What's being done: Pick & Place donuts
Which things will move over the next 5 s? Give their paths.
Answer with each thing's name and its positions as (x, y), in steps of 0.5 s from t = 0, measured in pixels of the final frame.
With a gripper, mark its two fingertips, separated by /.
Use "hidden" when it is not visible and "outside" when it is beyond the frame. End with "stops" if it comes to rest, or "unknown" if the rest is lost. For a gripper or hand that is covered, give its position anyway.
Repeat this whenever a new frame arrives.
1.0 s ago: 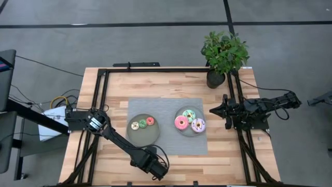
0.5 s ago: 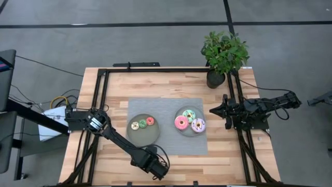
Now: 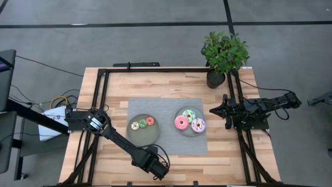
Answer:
robot's left gripper: (151, 165)/(153, 166) (153, 164)/(155, 164) (141, 148)/(142, 148) (140, 135)/(142, 135) (143, 134)/(144, 135) (143, 133)/(145, 134) (141, 132)/(145, 135) (146, 124)/(152, 127) (137, 117)/(143, 119) (131, 113)/(135, 115) (126, 103)/(129, 106)

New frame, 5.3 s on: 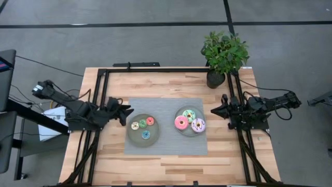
robot's left gripper: (131, 105)/(134, 109) (133, 99)/(135, 103) (127, 97)/(129, 101) stops

